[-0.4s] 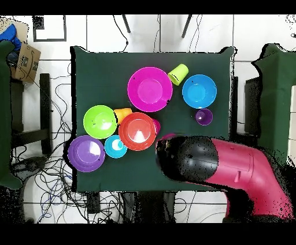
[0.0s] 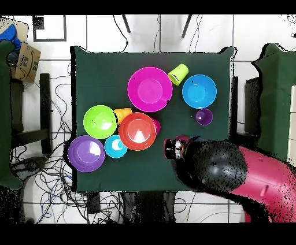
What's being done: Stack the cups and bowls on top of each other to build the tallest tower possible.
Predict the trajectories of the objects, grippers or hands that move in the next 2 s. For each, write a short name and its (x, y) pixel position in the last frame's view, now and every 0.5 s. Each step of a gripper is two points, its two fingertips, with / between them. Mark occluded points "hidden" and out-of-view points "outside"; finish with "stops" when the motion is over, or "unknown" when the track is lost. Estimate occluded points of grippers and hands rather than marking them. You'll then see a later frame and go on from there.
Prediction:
gripper: (178, 143)/(191, 143) (180, 141)/(194, 141) (179, 126)/(192, 126) (178, 117)/(189, 116) (169, 124)/(179, 122)

